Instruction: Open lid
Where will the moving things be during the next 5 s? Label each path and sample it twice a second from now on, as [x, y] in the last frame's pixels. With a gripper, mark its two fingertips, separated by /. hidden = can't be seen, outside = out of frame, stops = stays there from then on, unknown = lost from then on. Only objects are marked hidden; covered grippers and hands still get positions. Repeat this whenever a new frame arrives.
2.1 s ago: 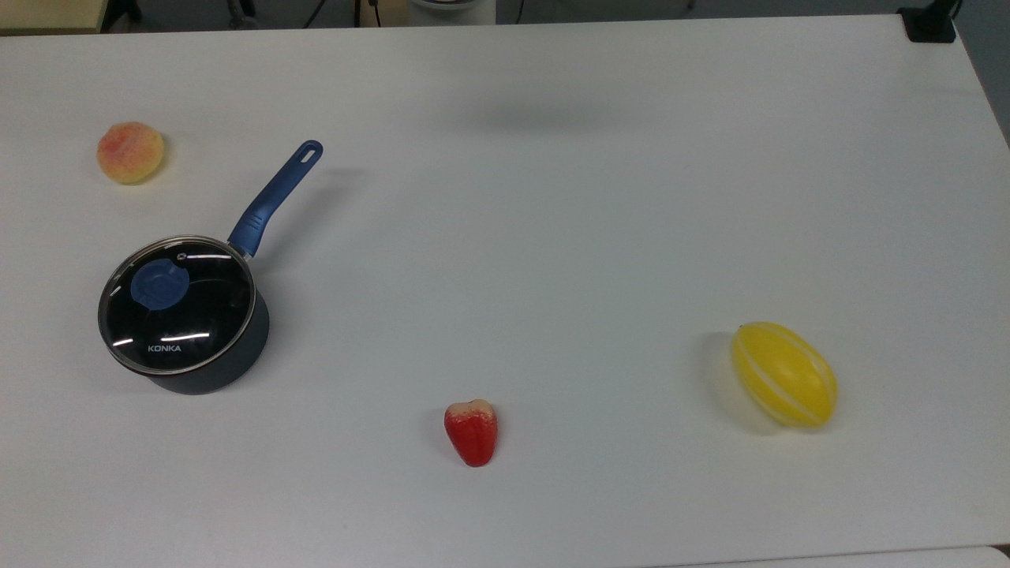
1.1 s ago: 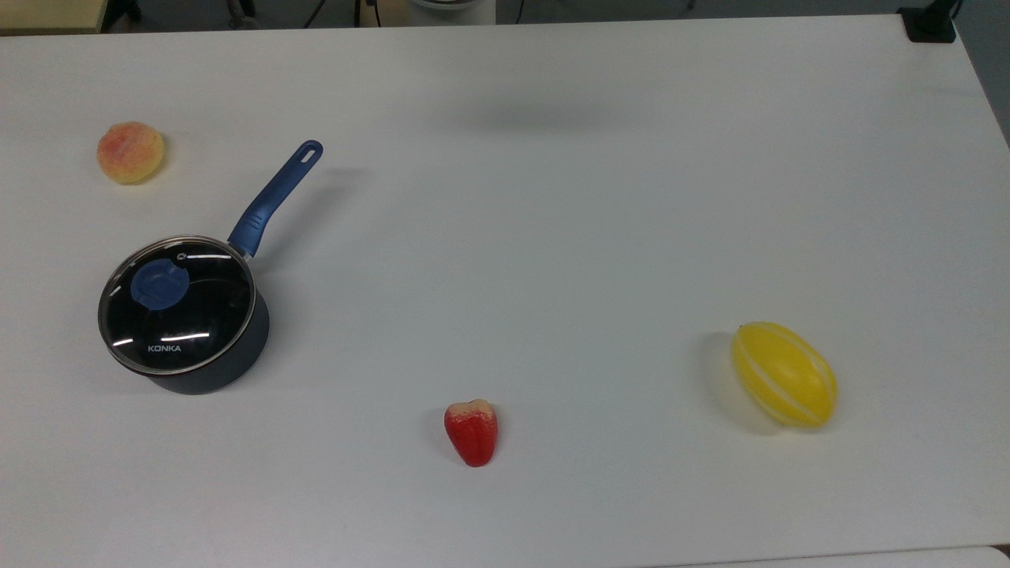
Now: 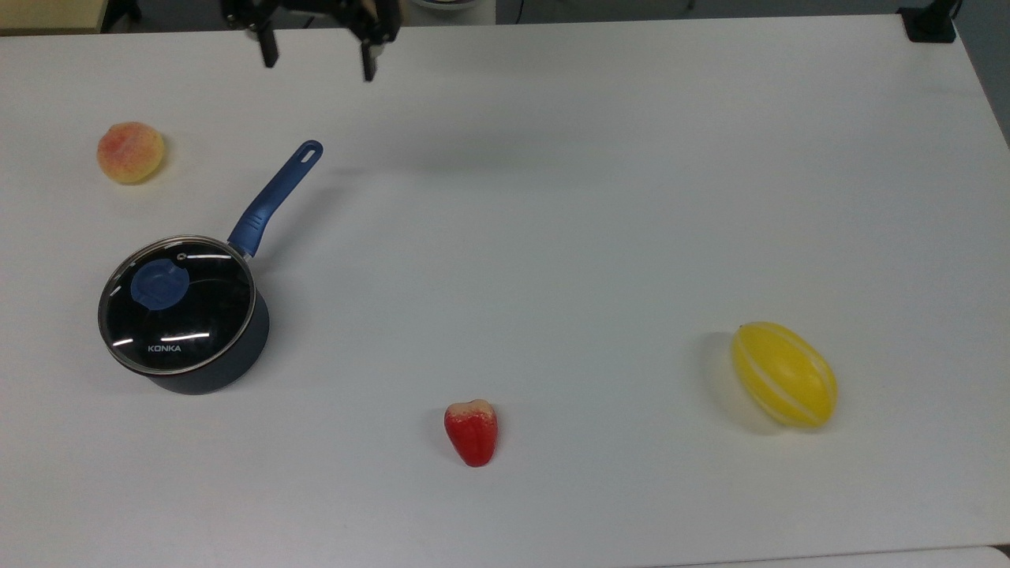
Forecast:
glass lid with blue knob: [177, 305] [177, 305] [177, 305] [177, 305] [177, 305] [177, 305] [177, 305] [177, 305] [178, 306] [164, 290] [192, 221]
gripper: [273, 65]/[363, 77] [172, 111]/[238, 152] [93, 185]/[137, 237] [102, 242]/[144, 295] [136, 272]/[188, 318] [134, 273]/[188, 317] [131, 273]/[187, 317] [135, 274]/[190, 317] [144, 285]/[183, 314] [131, 274]/[171, 304] [122, 206]/[169, 236]

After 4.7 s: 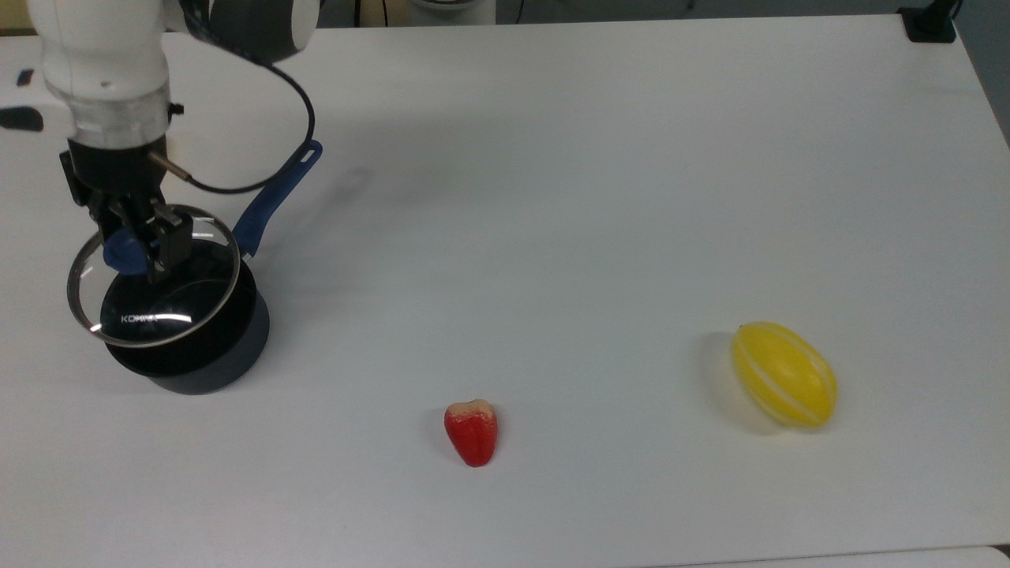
glass lid with blue knob: [153, 276] [221, 180] [349, 99] [430, 87] [463, 118] [491, 162] [501, 186] stops
gripper: [118, 252]/[159, 283] [166, 157]/[220, 182] [312, 83]/[372, 89] [400, 82]/[453, 74] [435, 118]/[484, 109] [466, 157]/[512, 153] [478, 175]/[523, 176] [473, 172]/[535, 177] [460, 128]/[530, 136] [412, 26]/[491, 40] outside

